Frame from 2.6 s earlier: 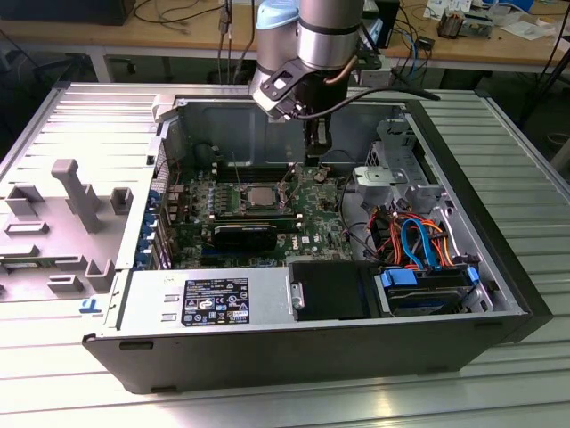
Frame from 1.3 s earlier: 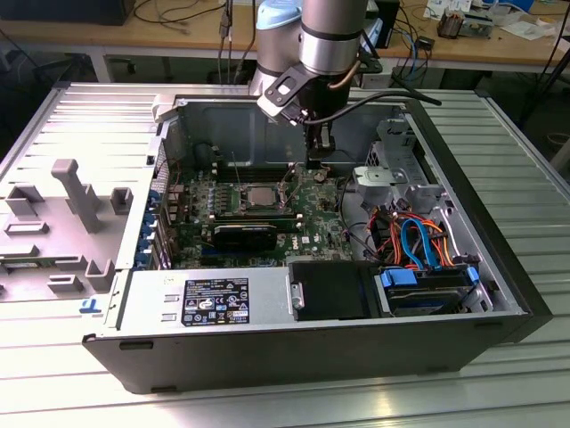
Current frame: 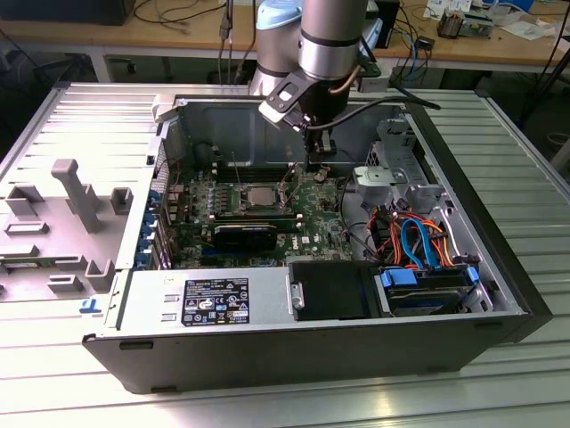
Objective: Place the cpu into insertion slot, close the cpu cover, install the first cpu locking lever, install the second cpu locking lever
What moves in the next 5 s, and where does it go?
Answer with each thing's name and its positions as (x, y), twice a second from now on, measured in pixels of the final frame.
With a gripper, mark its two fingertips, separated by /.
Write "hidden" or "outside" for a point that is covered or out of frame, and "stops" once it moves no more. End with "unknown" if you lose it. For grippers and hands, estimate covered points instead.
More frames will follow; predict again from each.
metal cpu socket cover: (289, 185) (289, 185) (289, 184) (287, 184) (286, 183) (282, 183) (273, 188) (263, 196) stops
gripper: (311, 170)/(311, 170) (310, 173)/(310, 172) (310, 175)/(310, 175) (307, 175)/(307, 175) (302, 175)/(302, 175) (297, 176)/(297, 175) (287, 176)/(287, 176) (280, 176)/(280, 176) (272, 177)/(272, 176) (261, 177)/(261, 177) (262, 177)/(262, 177)

